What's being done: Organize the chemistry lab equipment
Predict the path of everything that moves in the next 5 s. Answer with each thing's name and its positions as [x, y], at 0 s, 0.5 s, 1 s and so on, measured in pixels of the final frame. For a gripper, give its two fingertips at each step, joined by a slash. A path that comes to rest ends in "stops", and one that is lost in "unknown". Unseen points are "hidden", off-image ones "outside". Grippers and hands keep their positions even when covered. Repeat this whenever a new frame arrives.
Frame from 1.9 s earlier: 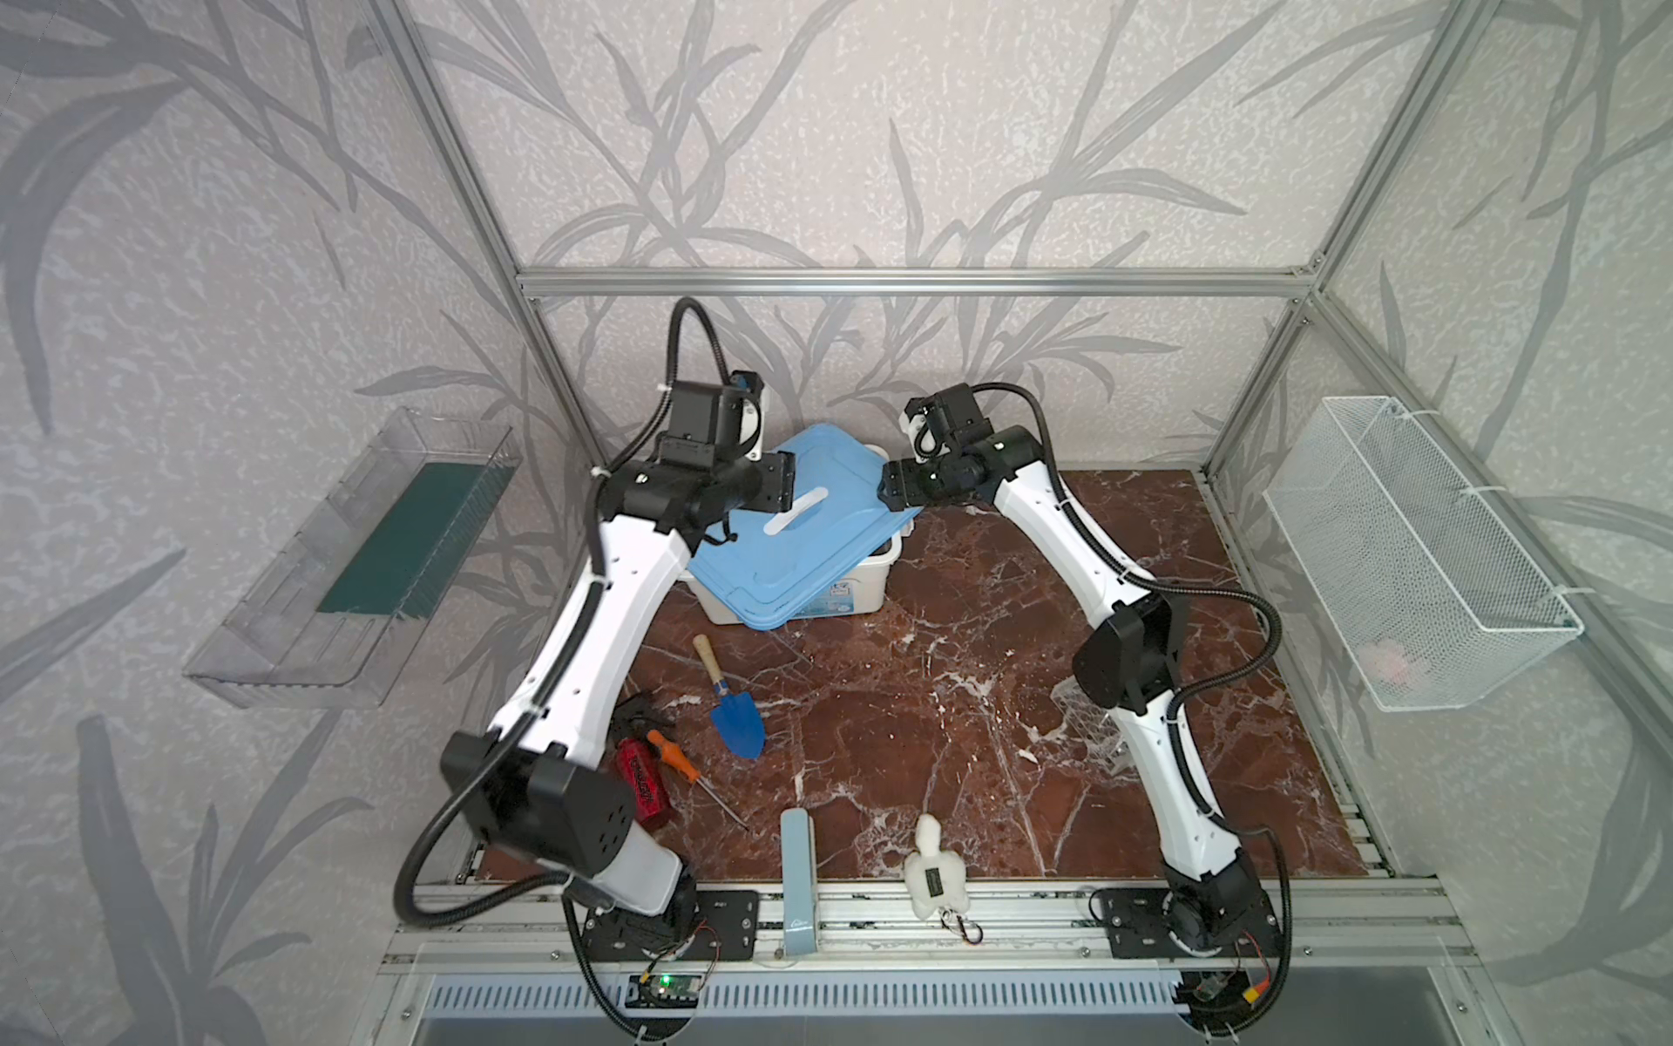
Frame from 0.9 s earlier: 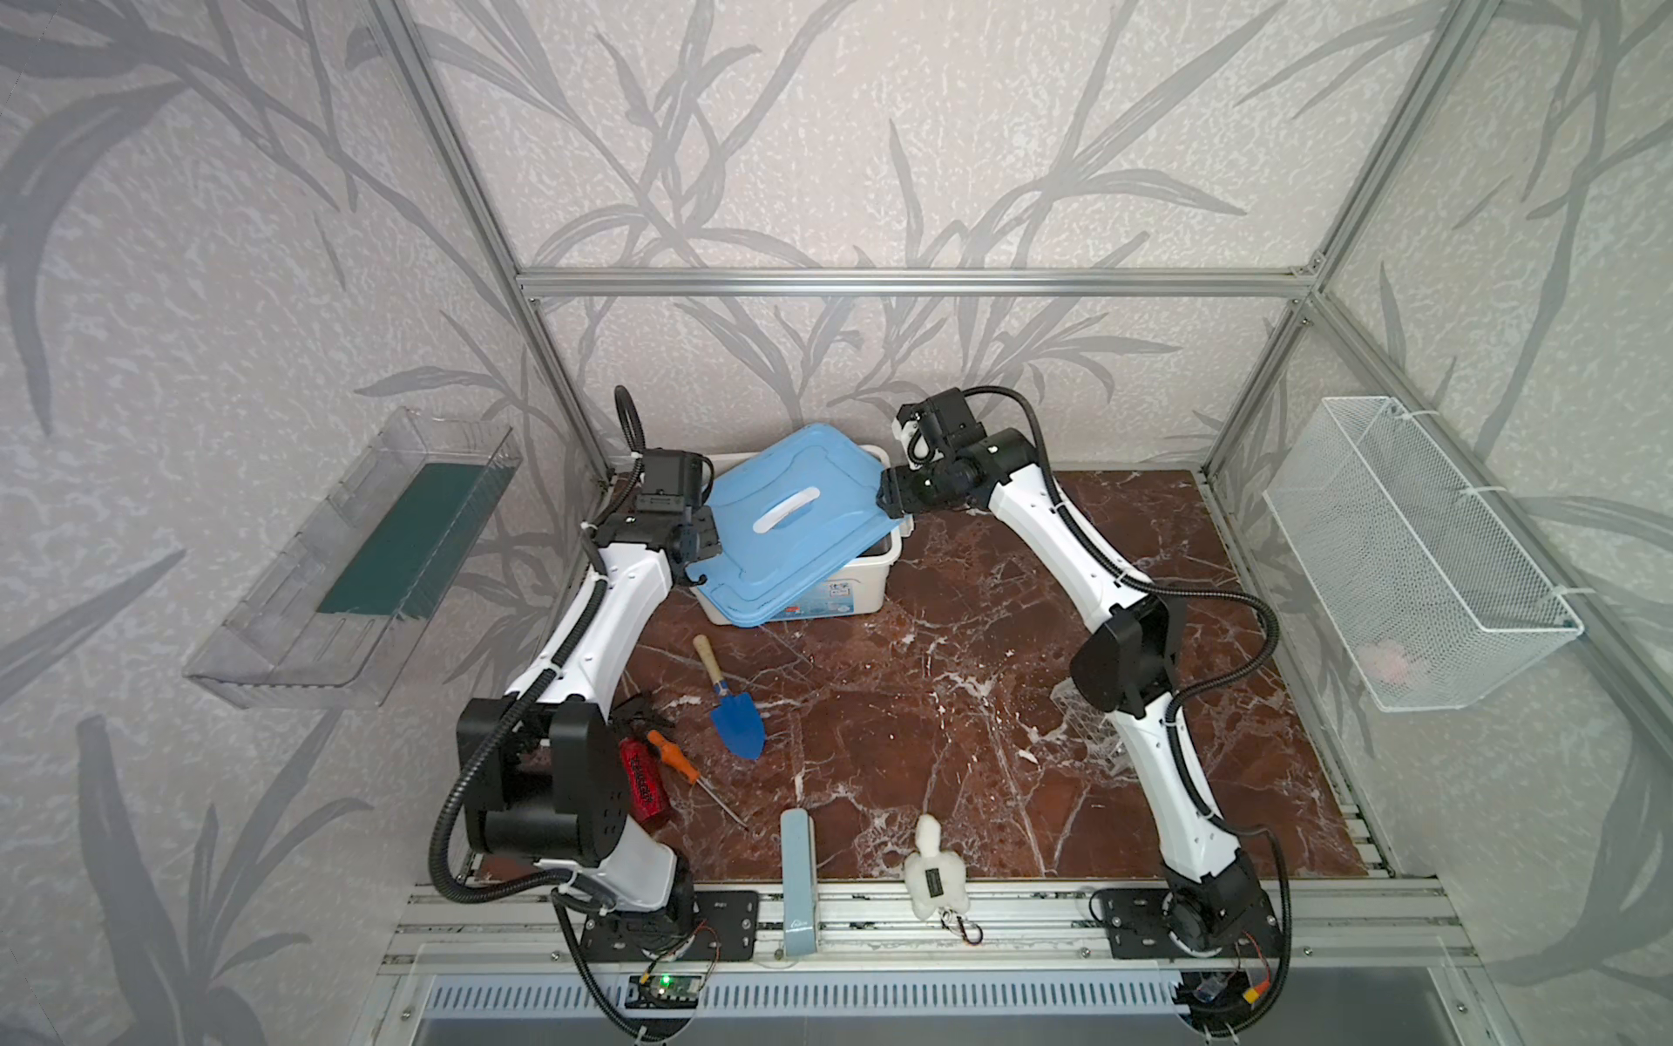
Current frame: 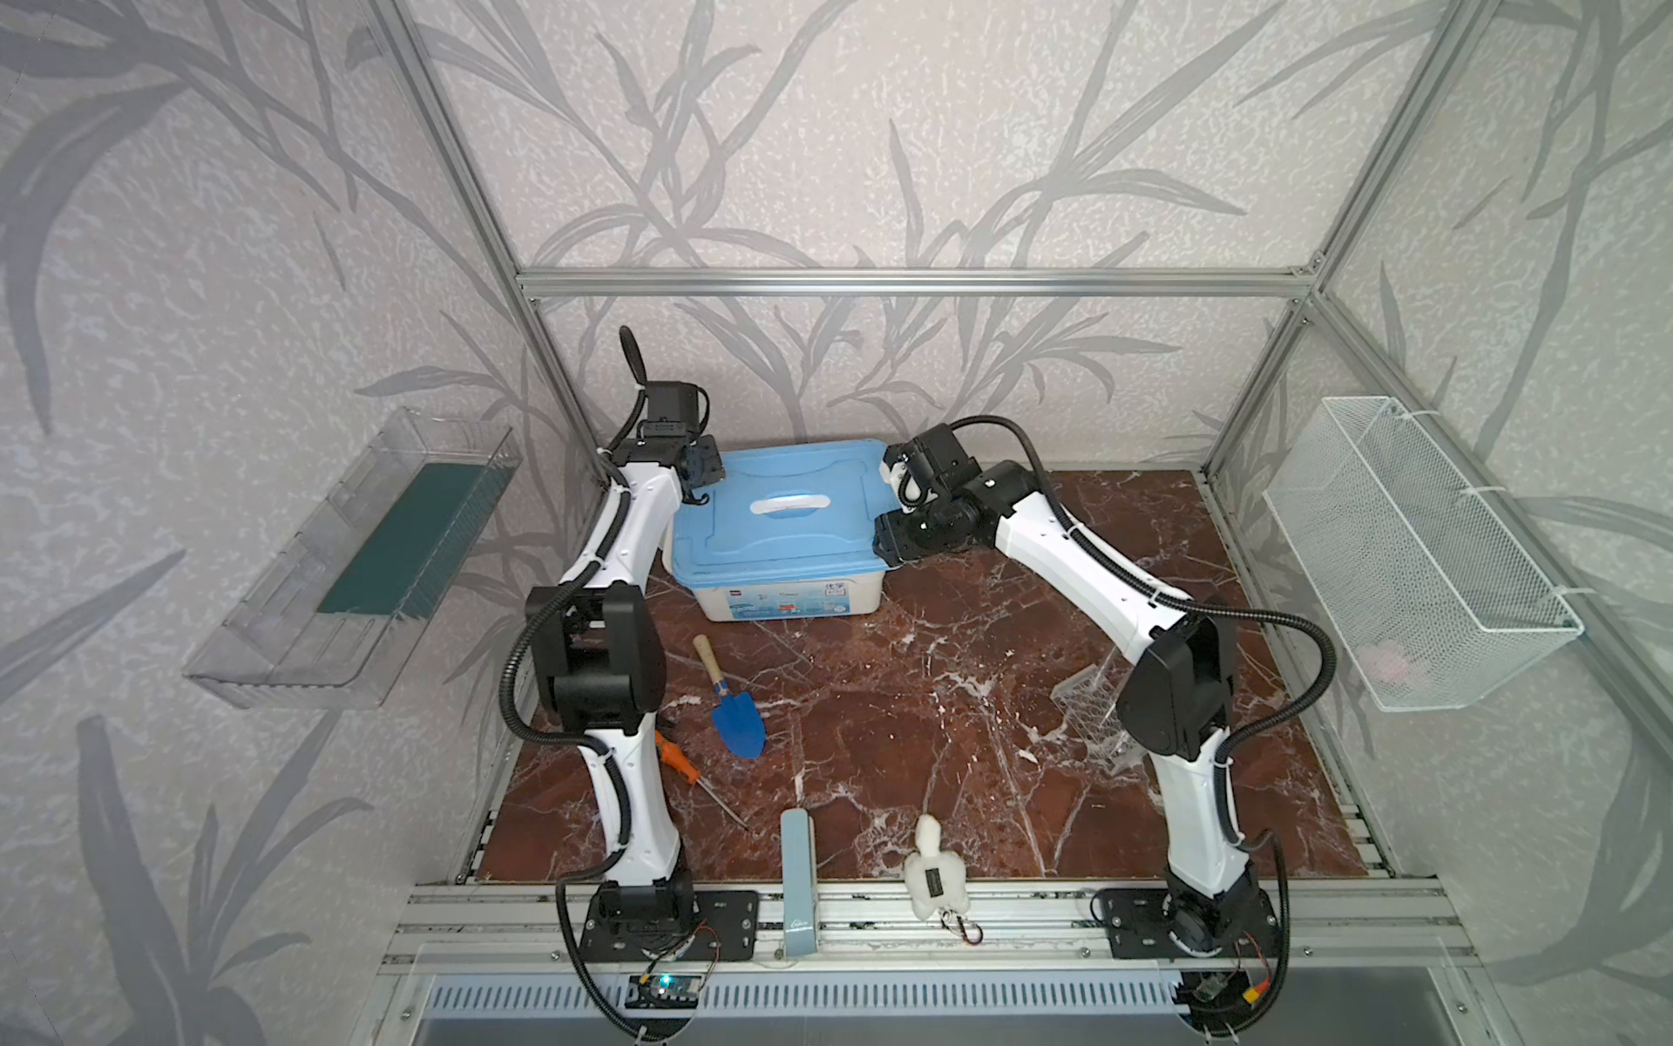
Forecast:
blue lid with white handle: [784, 513] [782, 508] [795, 510] [830, 513] [873, 515] stops
white plastic storage box: [784, 549] [781, 548] [793, 550] [829, 554] [872, 556] stops
robot's left gripper: [675, 472]/[701, 464] [663, 471]/[699, 459] [671, 499]/[710, 482] [763, 522]/[796, 510] [772, 512]/[790, 506] [765, 502]/[787, 495] [767, 498]/[787, 492] [766, 494]/[792, 485] [735, 511]/[777, 495] [765, 515]/[799, 494] [774, 502]/[806, 495]
robot's right gripper: [876, 547]/[912, 537] [863, 520]/[898, 513] [864, 525]/[900, 518] [947, 525]/[983, 524] [955, 522]/[991, 520] [946, 520]/[987, 519] [961, 534]/[992, 533] [966, 516]/[985, 514] stops

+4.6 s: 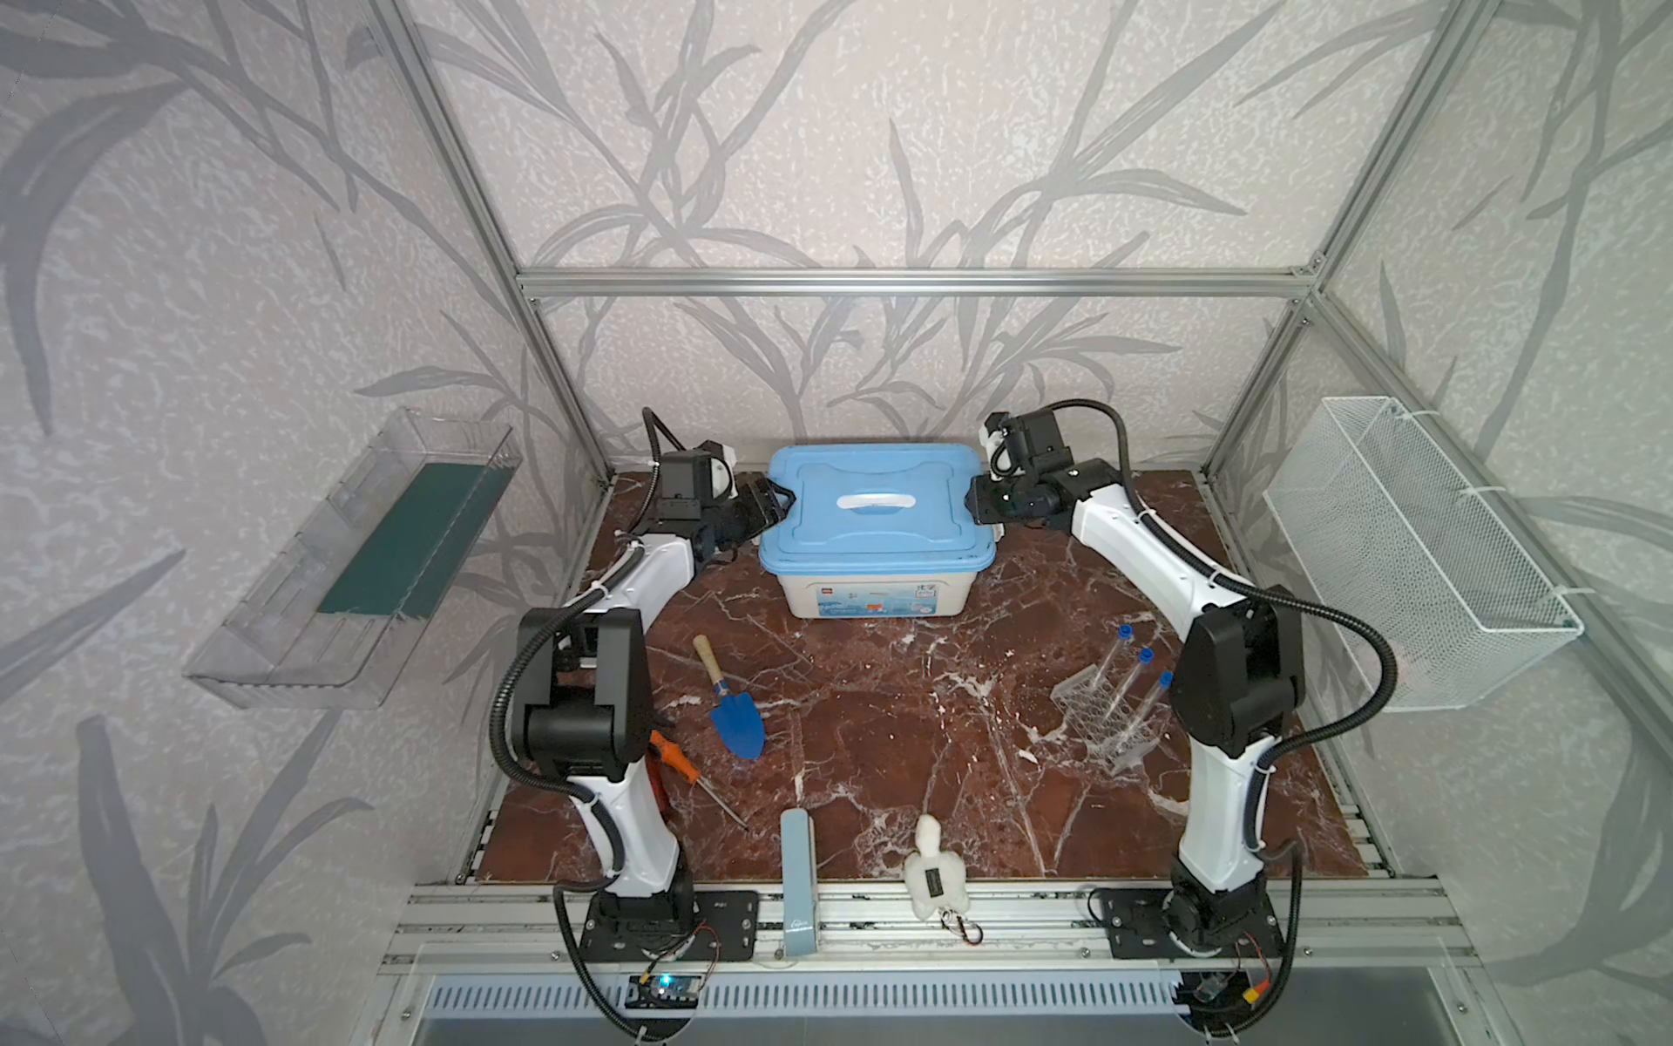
robot's left gripper: [766, 515]/[796, 497] [775, 502]/[807, 497] [775, 501]/[802, 498] [776, 501]/[803, 498] [785, 502]/[811, 498] [791, 510]/[818, 504] [782, 517]/[830, 503] [703, 557]/[765, 539] [634, 621]/[699, 601] [637, 619]/[698, 601] [661, 615]/[722, 606]
robot's right gripper: [966, 507]/[988, 505] [972, 510]/[995, 508] [976, 526]/[1027, 528] [961, 522]/[995, 533] [973, 519]/[997, 525] [977, 515]/[1008, 516] [994, 525]/[1051, 526] [1117, 549]/[1180, 568] [1123, 586]/[1182, 611] [1114, 596]/[1172, 614] [1103, 608]/[1161, 617]

